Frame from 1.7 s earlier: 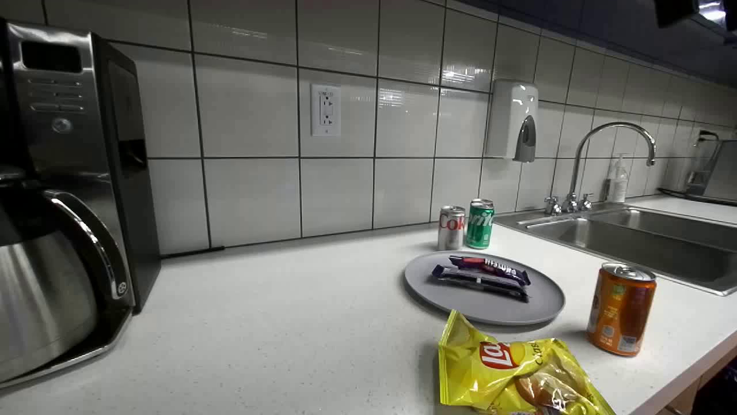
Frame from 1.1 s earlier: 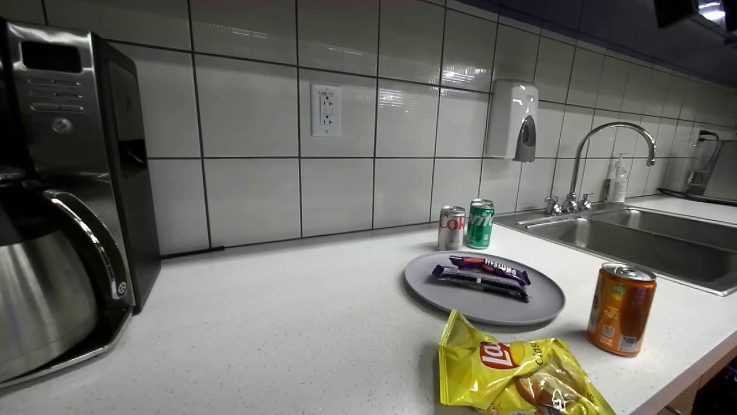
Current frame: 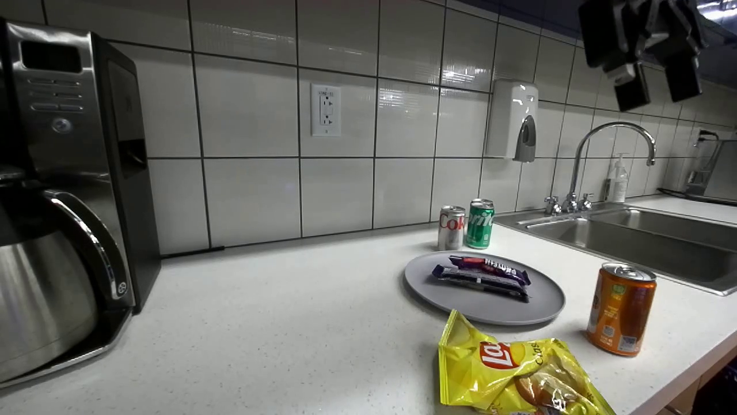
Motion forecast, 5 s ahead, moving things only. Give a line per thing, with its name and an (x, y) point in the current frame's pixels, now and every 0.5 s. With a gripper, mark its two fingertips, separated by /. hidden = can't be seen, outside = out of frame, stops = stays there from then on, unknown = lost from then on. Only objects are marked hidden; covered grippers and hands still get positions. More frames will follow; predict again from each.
gripper: (681, 100)/(639, 108) (621, 153)/(595, 164) (572, 209)/(551, 224) (544, 242)/(527, 259) (521, 241)/(518, 259) (520, 243)/(517, 260) (520, 244)/(517, 262) (509, 253)/(508, 273) (493, 258)/(492, 281) (479, 266)/(480, 290) (477, 275)/(477, 301)

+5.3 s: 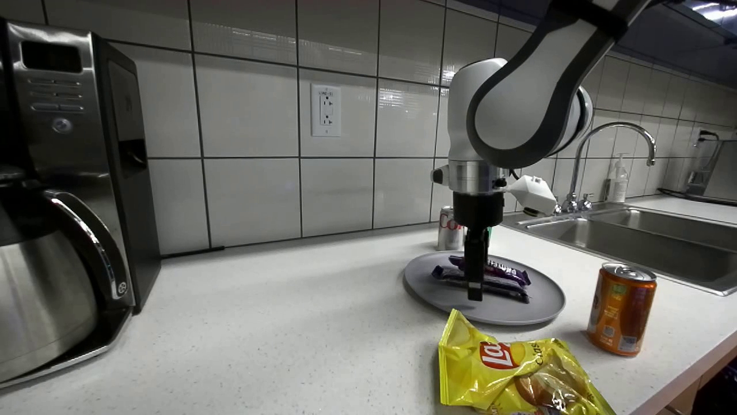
dark blue and silver snack bar: (480, 284) (480, 284) (480, 284) (480, 285) (476, 280) (460, 263) (434, 255) (403, 262) (381, 273) (373, 284) (371, 288)
gripper: (477, 274)/(477, 299) (481, 278)/(480, 300) (482, 285)/(482, 294) (483, 285)/(483, 293) (481, 282)/(481, 290) (464, 265)/(463, 272) (440, 256)/(437, 261) (408, 265)/(404, 271) (380, 273)/(373, 279) (377, 282)/(368, 288) (376, 273)/(356, 288)

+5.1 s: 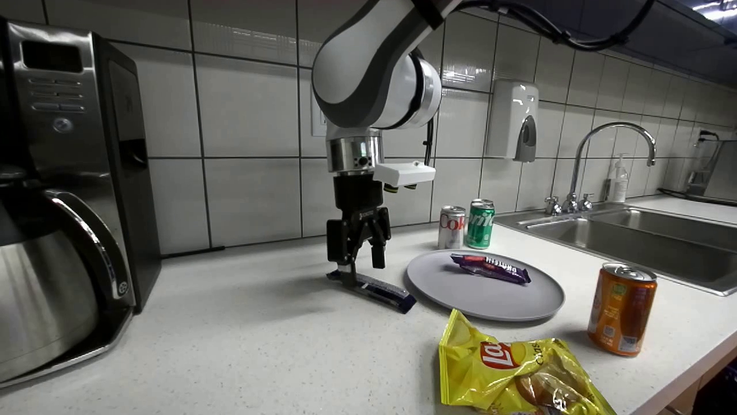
gripper: (377, 269)/(353, 287) (391, 266)/(372, 285) (430, 256)/(417, 276) (476, 250)/(465, 268) (500, 245)/(490, 263) (501, 248)/(491, 265) (507, 252)/(497, 269) (503, 250)/(496, 269) (498, 252)/(491, 271) (495, 263)/(492, 273) (493, 267)/(492, 270)

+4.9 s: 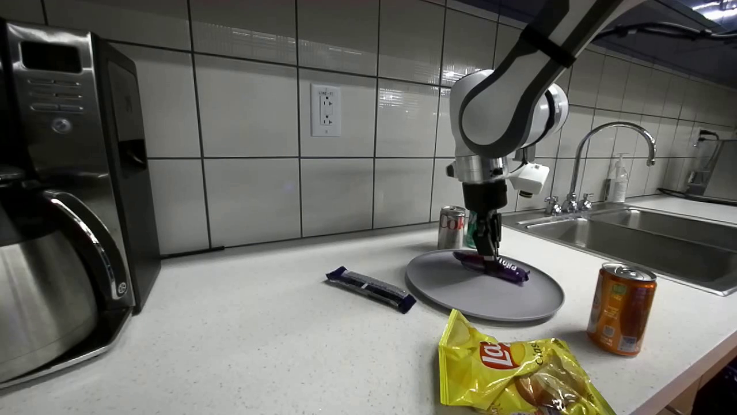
purple protein bar: (492, 266) (486, 264) (462, 251) (434, 238) (409, 242) (387, 250) (376, 256) (373, 263) stops
gripper: (493, 267)/(492, 271) (490, 265)/(489, 269) (466, 254)/(465, 257) (437, 240)/(435, 243) (412, 245)/(409, 247) (391, 251)/(387, 254) (381, 257)/(376, 259) (379, 254)/(365, 260) (387, 244)/(357, 255) (396, 233)/(366, 244) (412, 225)/(383, 236)

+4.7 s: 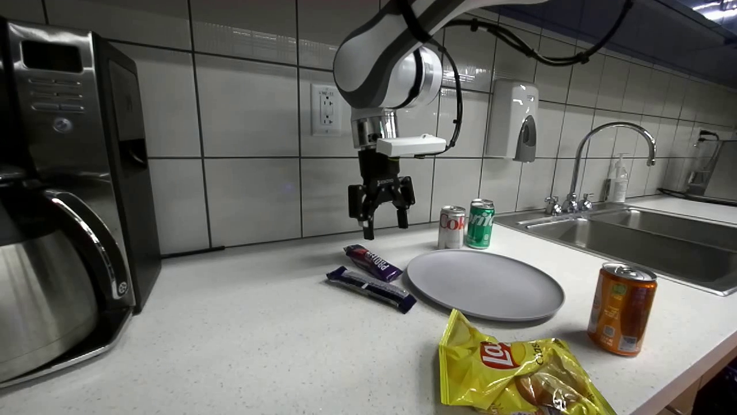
gripper: (401, 229)/(372, 240) (426, 221)/(397, 231) (455, 216)/(426, 226) (470, 215)/(438, 223) (470, 216)/(437, 225) (474, 217)/(441, 226) (481, 214)/(449, 223) (482, 215)/(450, 223) (474, 214)/(444, 223) (466, 218)/(442, 225) (462, 218)/(442, 224)

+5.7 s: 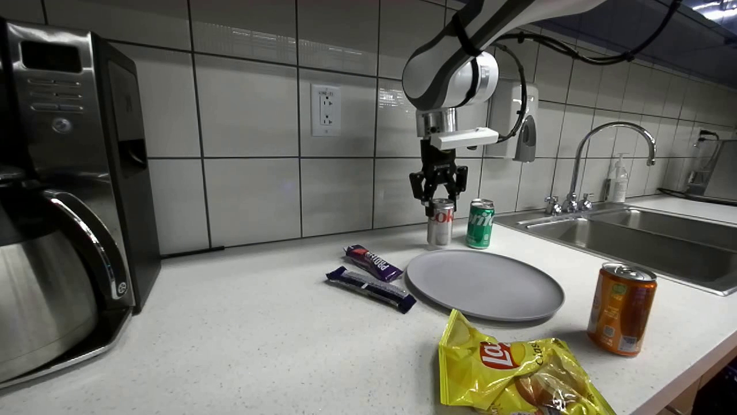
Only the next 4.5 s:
silver Diet Coke can: (440, 222) (429, 216) (420, 219) (420, 225) (422, 238) (425, 246) (428, 251) (432, 252) (436, 252) (439, 250)
gripper: (452, 212)/(432, 217) (441, 204)/(421, 209) (431, 206)/(410, 211) (431, 211)/(410, 218) (434, 223)/(412, 230) (436, 230)/(415, 237) (439, 234)/(417, 242) (444, 227)/(413, 239) (451, 221)/(419, 232) (466, 207)/(433, 216)

